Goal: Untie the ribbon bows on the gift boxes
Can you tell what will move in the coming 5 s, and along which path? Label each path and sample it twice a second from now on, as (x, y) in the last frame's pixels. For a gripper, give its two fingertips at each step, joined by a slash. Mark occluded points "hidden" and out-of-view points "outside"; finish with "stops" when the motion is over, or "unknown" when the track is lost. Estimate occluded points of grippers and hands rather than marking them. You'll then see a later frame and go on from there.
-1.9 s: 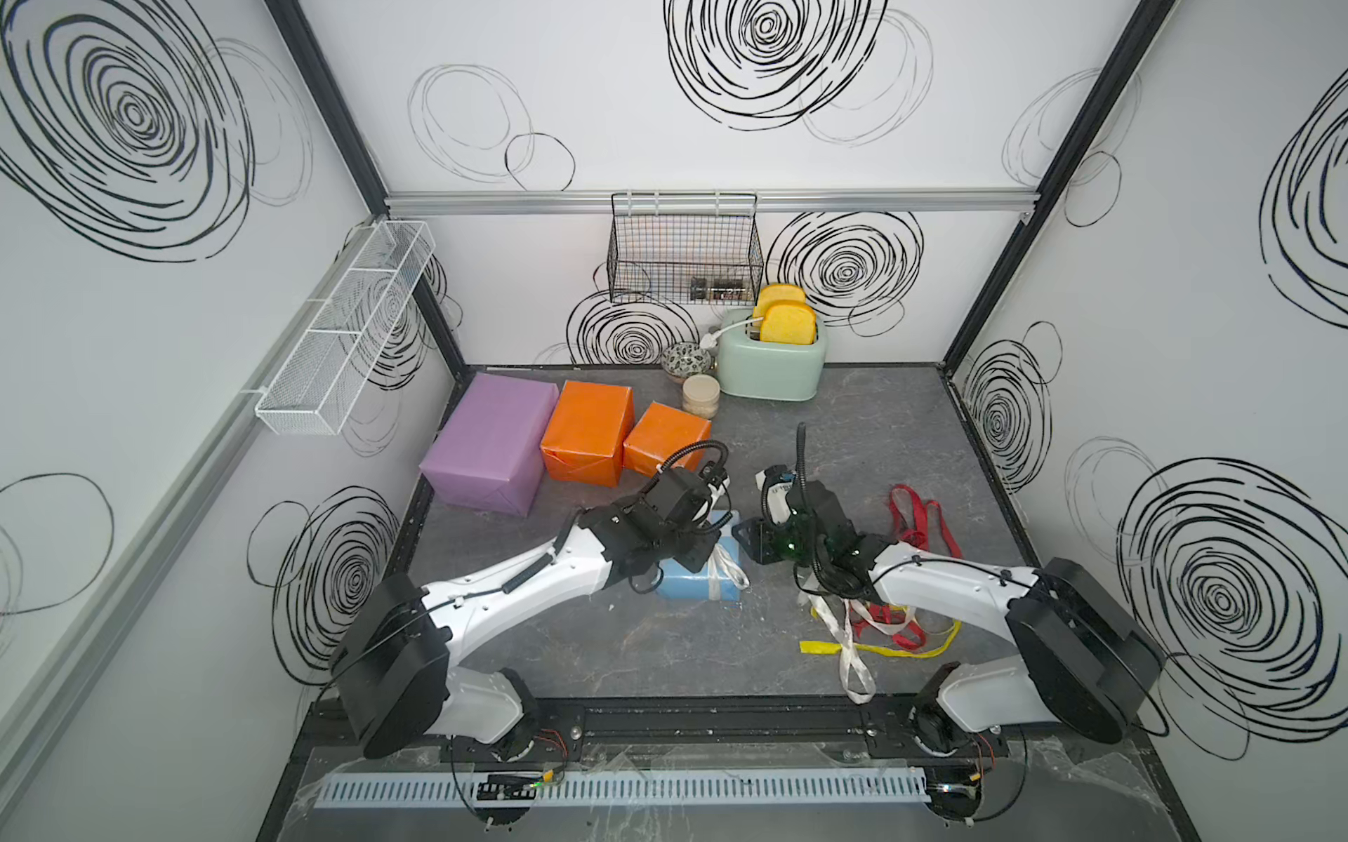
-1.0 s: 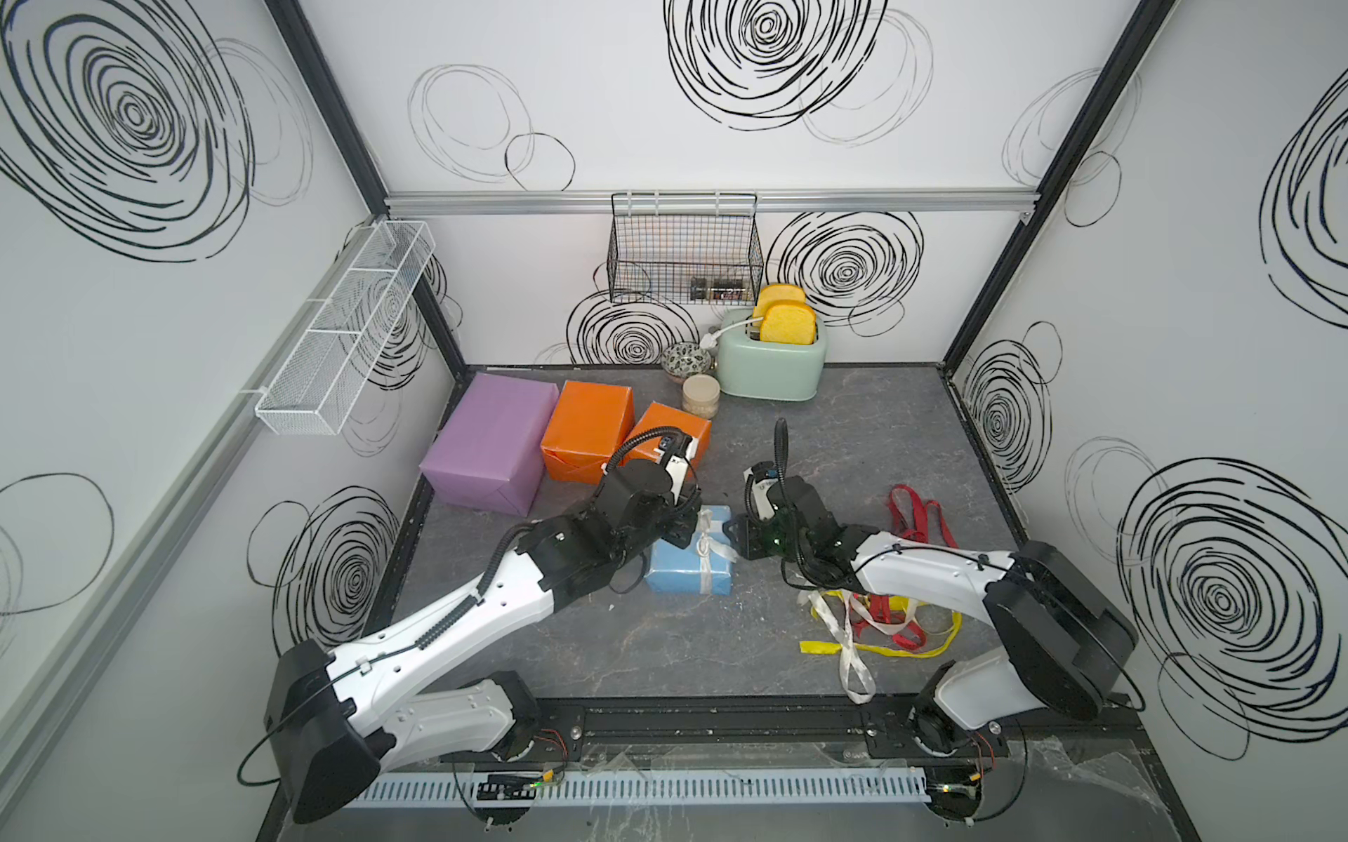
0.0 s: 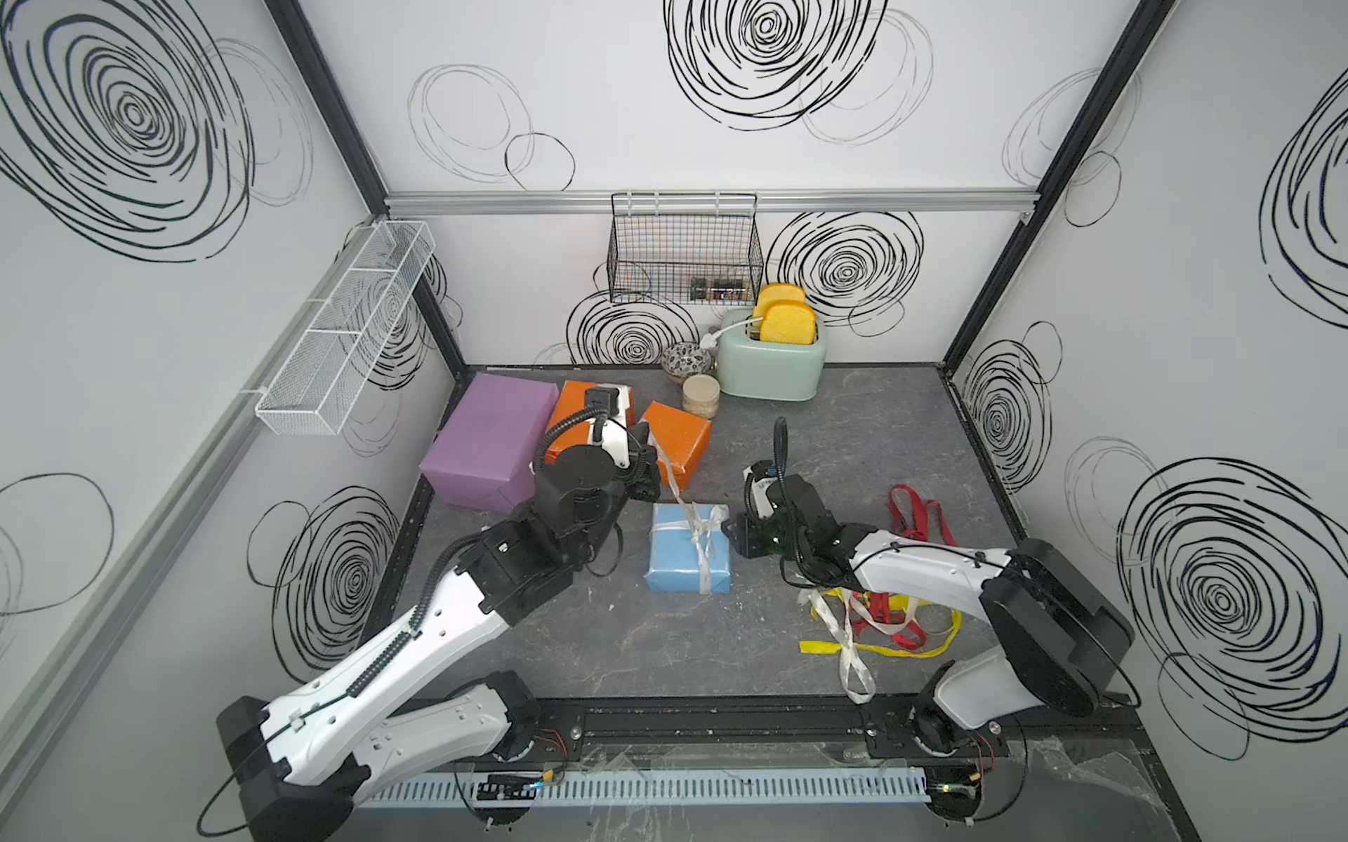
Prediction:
white ribbon: (693, 520) (680, 534) (674, 547) (674, 547) (674, 547) (669, 546) (663, 544) (660, 543) (664, 543) (672, 528) (667, 528)
robot's left gripper: (645, 426)/(646, 426) (573, 459)/(611, 455) (712, 556)/(738, 570) (699, 549)/(722, 556) (692, 556)/(713, 562) (697, 552)/(698, 553) (687, 549)/(687, 549) (684, 548)/(685, 548) (682, 551)/(683, 551) (660, 566)/(661, 566) (638, 568)/(639, 568)
robot's right gripper: (723, 528)/(740, 525) (742, 531)/(764, 530) (774, 519)/(796, 521) (774, 520)/(795, 522) (774, 520)/(794, 522) (778, 517)/(800, 519) (706, 499)/(734, 497) (675, 516)/(702, 510) (695, 503)/(699, 502) (749, 485)/(752, 486) (796, 495)/(799, 499)

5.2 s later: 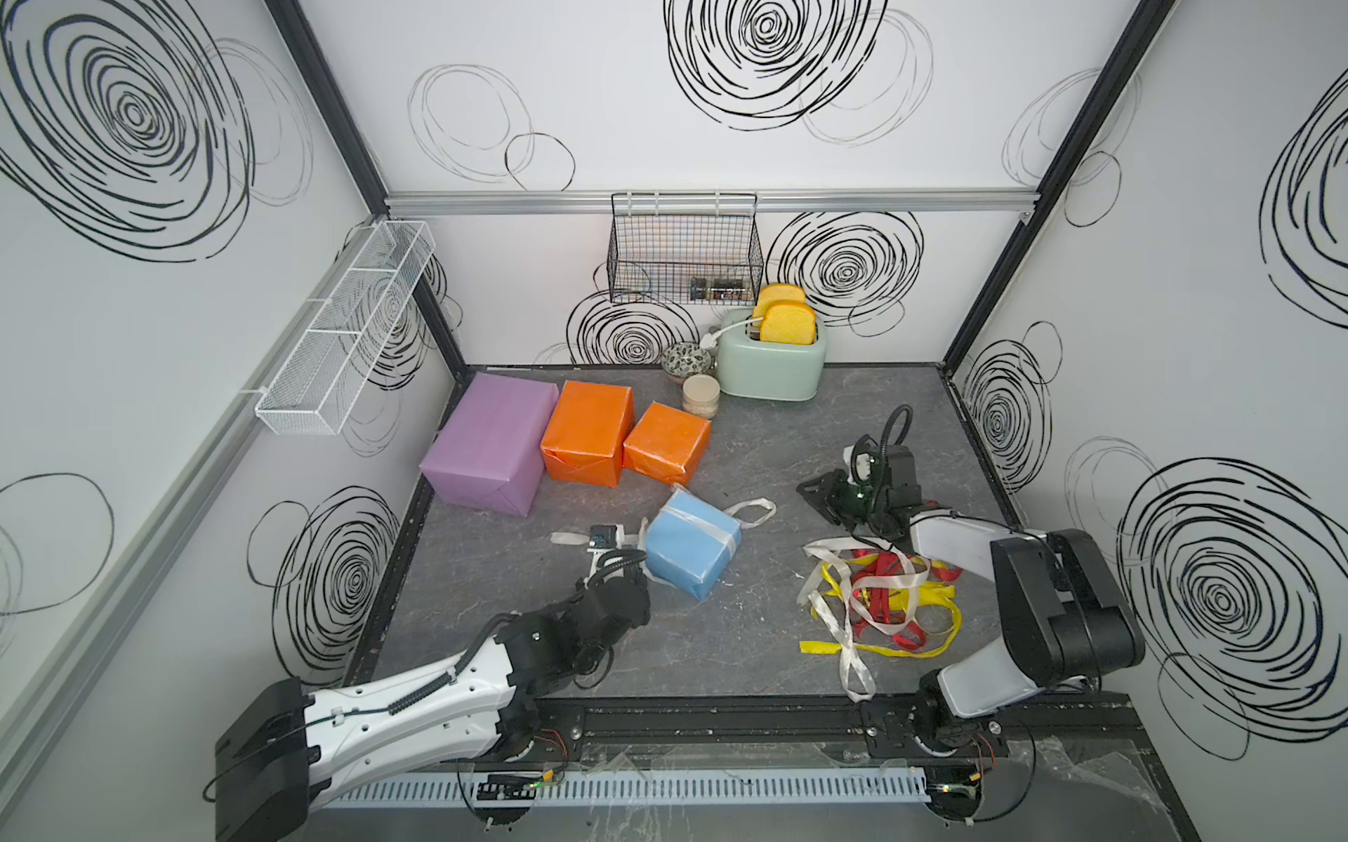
light blue gift box: (691, 543) (688, 544) (685, 547) (685, 546) (688, 542) (692, 542) (697, 543) (697, 545) (705, 539) (714, 531) (711, 520)
white ribbon: (666, 528) (667, 556) (649, 577) (645, 579) (658, 577) (670, 571) (680, 564) (680, 564) (691, 559) (722, 535) (722, 477)
robot's left gripper: (636, 565)/(637, 565) (586, 563)/(636, 554) (564, 484)/(618, 474) (602, 528)/(650, 531) (629, 543)/(677, 552) (642, 564)/(690, 578) stops
robot's right gripper: (796, 488)/(802, 495) (718, 482)/(738, 481) (686, 531)/(709, 520) (693, 528)/(711, 519) (702, 520)/(703, 519) (707, 519)/(708, 519) (706, 517)/(721, 514) (700, 528)/(713, 521) (717, 518)/(718, 518) (716, 481)/(716, 481) (715, 420)/(716, 420)

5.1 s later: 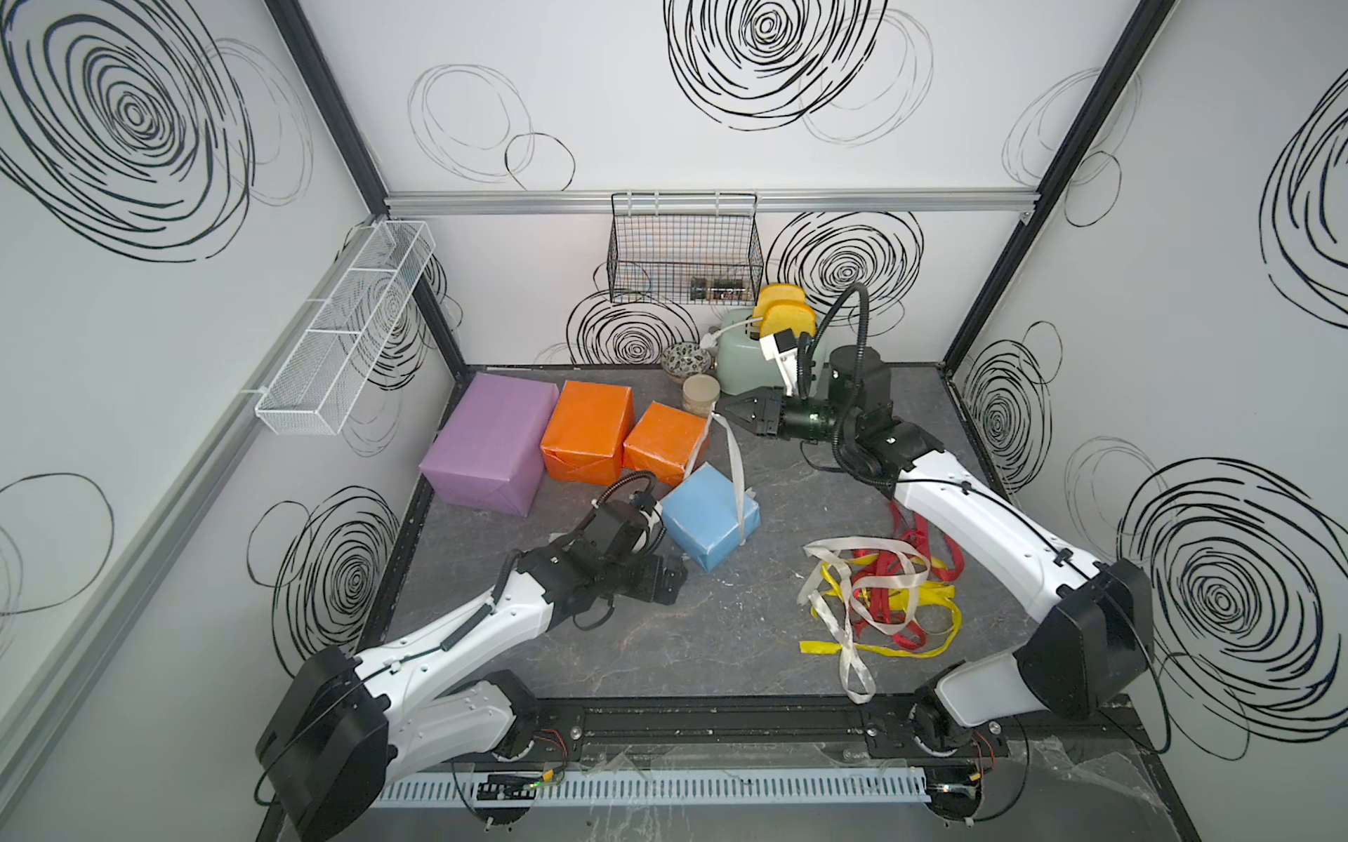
white ribbon: (720, 463) (728, 436) (732, 419) (738, 407) (750, 407) (770, 426) (787, 447) (786, 451) (792, 456) stops
robot's left gripper: (637, 563)/(685, 576) (637, 563)/(685, 576) (665, 542)/(715, 559) (729, 498)/(772, 510) (771, 483)/(772, 484) (799, 436)/(800, 437) (818, 434)/(825, 437) (804, 505)/(856, 532) (761, 500)/(815, 534) (685, 497)/(739, 518) (734, 444)/(780, 468)
robot's right gripper: (716, 406)/(716, 406) (730, 347)/(730, 348) (748, 313)/(749, 313) (755, 313)/(756, 314) (765, 319)/(766, 319) (778, 327)/(779, 327) (788, 328)/(788, 328) (802, 343)/(802, 343) (816, 355)/(816, 356) (848, 350)/(849, 350) (846, 353)/(846, 353)

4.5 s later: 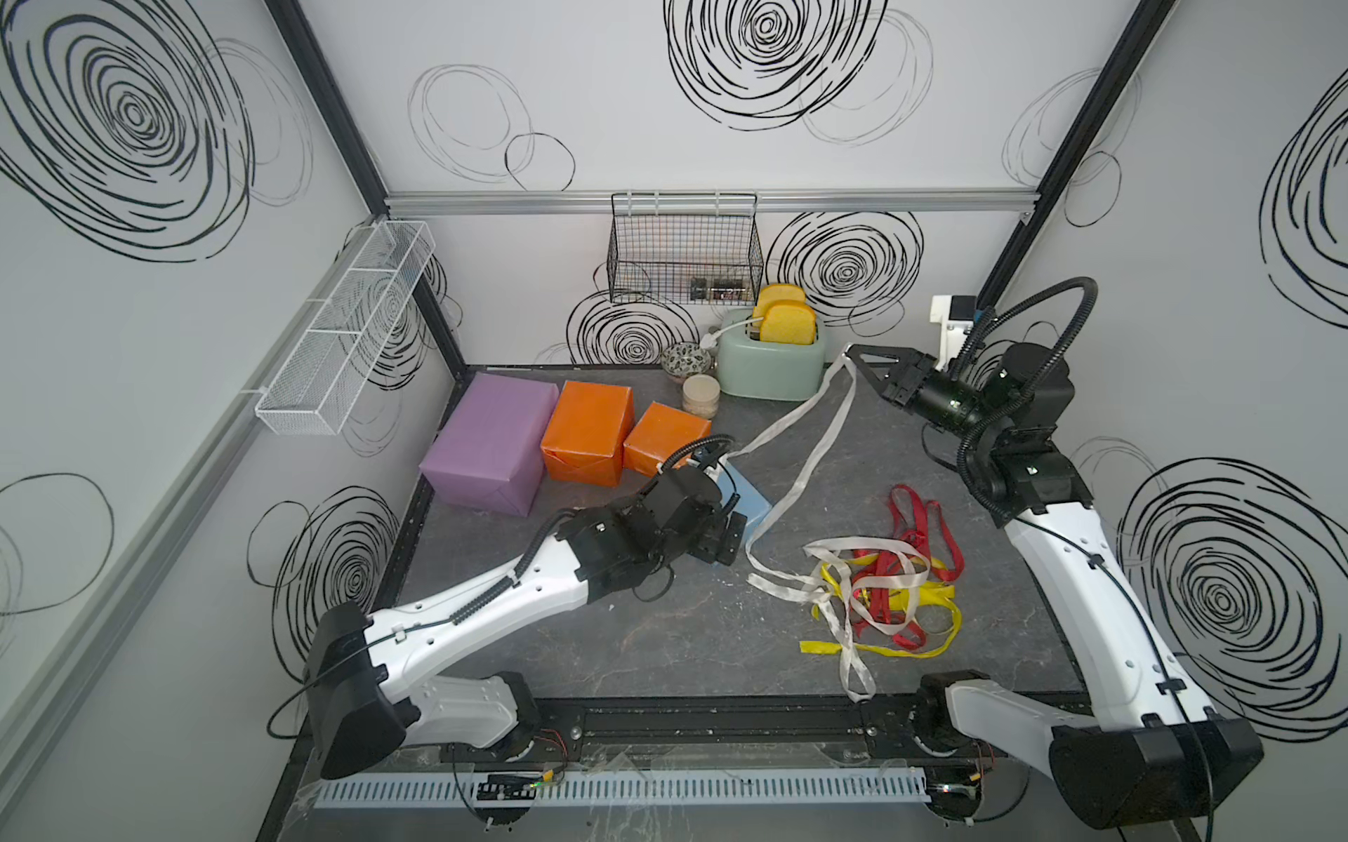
white ribbon: (796, 461) (798, 462) (800, 463) (801, 456) (806, 440) (854, 416) (901, 481) (869, 549) (861, 559) stops
robot's left gripper: (688, 497)/(742, 520) (729, 445)/(776, 468) (754, 430)/(793, 460) (776, 430)/(777, 430) (747, 357)/(748, 357) (851, 329)/(852, 330) (973, 494)/(974, 495) (916, 578)/(918, 580) (873, 547)/(887, 552) (845, 526)/(898, 548) (833, 497)/(888, 524)
robot's right gripper: (849, 350)/(849, 350) (846, 353)/(846, 353) (844, 353)/(844, 354) (843, 355)/(843, 355) (853, 350)/(853, 351) (948, 255)/(949, 256) (1030, 320)/(1031, 321) (936, 493)/(937, 494) (913, 550)/(914, 551) (909, 545)/(939, 586) (921, 533)/(954, 581)

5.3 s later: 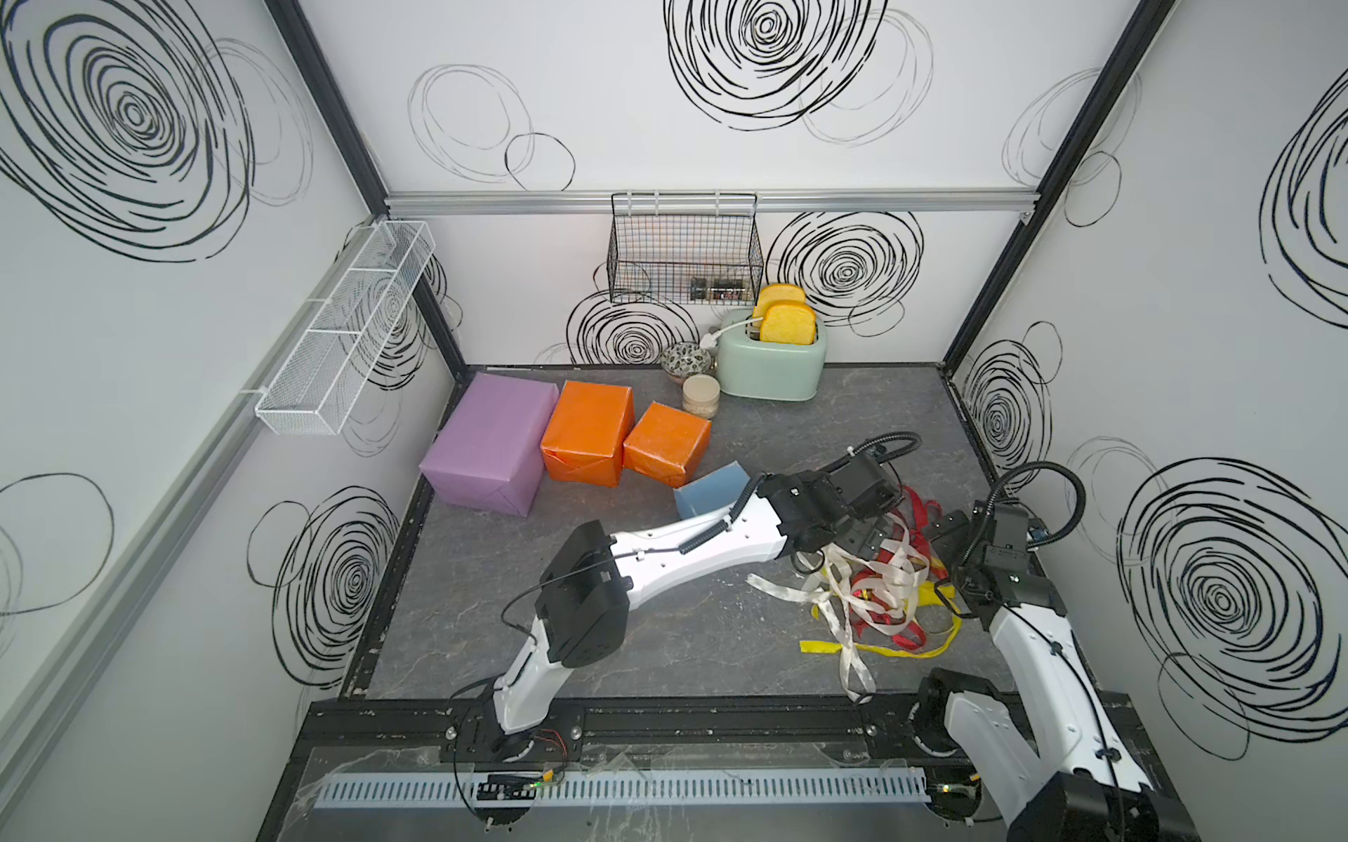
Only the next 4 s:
white ribbon: (855, 568) (837, 562) stops
robot's left gripper: (824, 494)/(876, 526) (821, 487)/(876, 496) (795, 459)/(854, 467) (572, 431)/(628, 422) (489, 481)/(546, 461) (483, 473)/(534, 449) (486, 493)/(537, 475) (517, 485)/(569, 480) (515, 484)/(567, 479)
robot's right gripper: (936, 525)/(968, 574) (856, 514)/(878, 533) (807, 515)/(839, 522) (722, 536)/(766, 519) (779, 424)/(826, 433) (834, 443)/(884, 448) (872, 474)/(924, 480) (865, 489)/(917, 491) (870, 470)/(921, 474)

